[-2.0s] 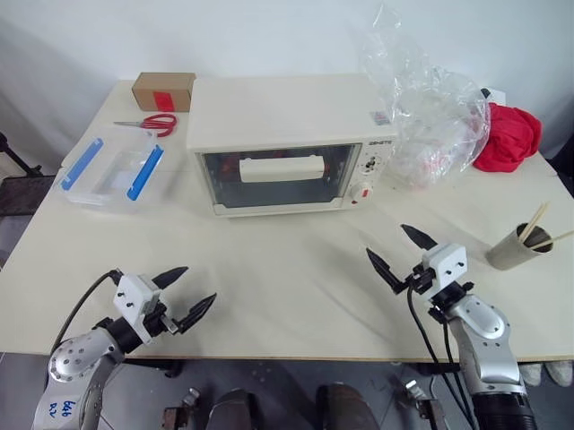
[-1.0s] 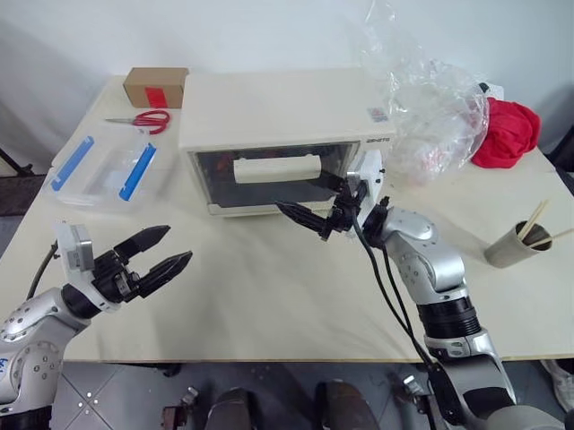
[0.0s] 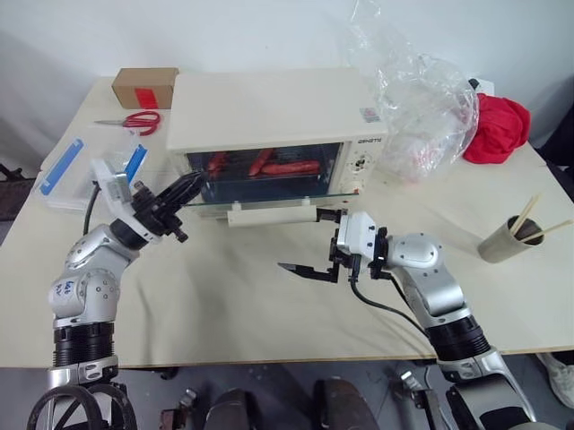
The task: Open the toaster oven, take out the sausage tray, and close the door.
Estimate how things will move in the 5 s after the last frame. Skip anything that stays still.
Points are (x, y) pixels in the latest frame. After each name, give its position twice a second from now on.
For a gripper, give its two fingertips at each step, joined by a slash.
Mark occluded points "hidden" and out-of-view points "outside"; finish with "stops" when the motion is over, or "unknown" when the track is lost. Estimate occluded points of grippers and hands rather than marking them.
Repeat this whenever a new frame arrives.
glass toaster oven door: (271, 206) (283, 228) (283, 242) (281, 247) (273, 249) (272, 250) (270, 251) (272, 251) (275, 251) stops
metal baking tray: (265, 160) (277, 160) (277, 159) (274, 159) (264, 160) (263, 162) (261, 164) (263, 176) (271, 194) (279, 212) (282, 222)
red sausage: (219, 159) (231, 157) (231, 157) (229, 157) (217, 159) (215, 160) (213, 162) (214, 176) (223, 198) (232, 220) (234, 233)
red sausage: (262, 159) (274, 159) (275, 159) (272, 159) (261, 159) (246, 159) (232, 159) (229, 171) (239, 192) (248, 213) (253, 223)
split red sausage: (291, 168) (302, 168) (302, 167) (300, 167) (288, 167) (288, 167) (287, 168) (290, 180) (302, 200) (313, 219) (318, 229)
left gripper: (201, 171)/(207, 178) (225, 214)/(227, 219) (225, 234)/(232, 243) (211, 236)/(226, 254) (196, 233)/(218, 254) (195, 228)/(218, 249) (195, 222)/(217, 244) (192, 214)/(213, 233) (189, 210)/(208, 224) (187, 206)/(204, 215) (209, 227)/(214, 230)
right gripper: (290, 212)/(277, 263) (358, 252)/(345, 295) (346, 221)/(337, 254) (286, 168)/(288, 185) (276, 165)/(277, 181) (276, 169)/(277, 180) (276, 174)/(276, 179) (280, 189)/(281, 192) (291, 210)/(292, 215) (302, 231)/(304, 237) (306, 240)/(309, 246)

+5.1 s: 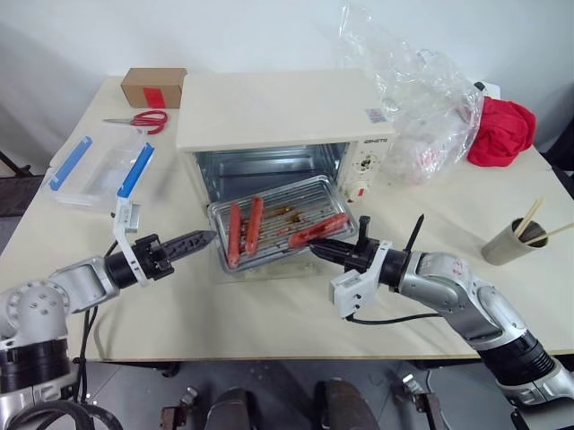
glass toaster oven door: (279, 249) (276, 247) (278, 246) (276, 246) (276, 245) (279, 245) (283, 245) (284, 239) (283, 214) (281, 188) (283, 178)
metal baking tray: (283, 223) (272, 230) (269, 231) (267, 238) (257, 250) (224, 270) (163, 282) (130, 278) (132, 272) (133, 266) (176, 275)
red sausage: (234, 235) (223, 245) (231, 248) (238, 255) (226, 270) (195, 294) (147, 314) (127, 312) (128, 305) (128, 298) (161, 302)
red sausage: (254, 225) (244, 234) (250, 235) (261, 242) (248, 255) (215, 275) (159, 290) (130, 290) (131, 283) (132, 277) (172, 284)
split red sausage: (318, 230) (311, 233) (309, 233) (307, 238) (297, 247) (265, 262) (196, 257) (134, 247) (134, 240) (133, 234) (182, 249)
left gripper: (214, 232)/(217, 235) (215, 229)/(216, 234) (226, 237)/(226, 241) (233, 244)/(233, 249) (222, 258)/(222, 263) (189, 284)/(191, 288) (136, 308)/(140, 311) (114, 312)/(118, 313) (114, 304)/(118, 306) (114, 297)/(118, 299) (147, 297)/(151, 299)
right gripper: (307, 241)/(309, 247) (301, 245)/(304, 252) (300, 246)/(303, 252) (300, 250)/(302, 258) (308, 242)/(306, 262) (335, 228)/(330, 265) (377, 250)/(370, 272) (371, 252)/(370, 255) (369, 226)/(368, 229) (368, 199)/(366, 203) (376, 217)/(370, 233)

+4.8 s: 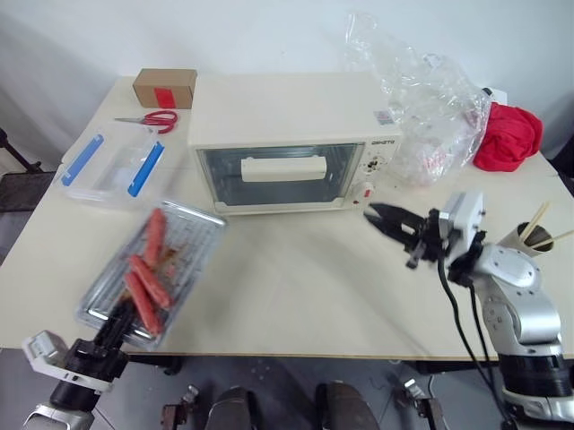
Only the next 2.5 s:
glass toaster oven door: (281, 177) (287, 179) (294, 180) stops
metal baking tray: (154, 272) (209, 280) (265, 287) (302, 289) (306, 283) (309, 279)
red sausage: (143, 303) (188, 301) (234, 299) (267, 295) (276, 287) (281, 277)
red sausage: (151, 281) (205, 287) (259, 293) (296, 294) (299, 286) (299, 279)
split red sausage: (154, 238) (223, 264) (292, 291) (336, 305) (338, 300) (337, 296)
left gripper: (126, 299)/(131, 301) (179, 293)/(181, 296) (231, 287)/(232, 291) (263, 280)/(264, 285) (253, 263)/(261, 270) (228, 245)/(239, 264)
right gripper: (369, 204)/(363, 213) (388, 236)/(381, 263) (407, 267)/(398, 313) (418, 284)/(409, 340) (417, 280)/(407, 336) (419, 276)/(411, 330)

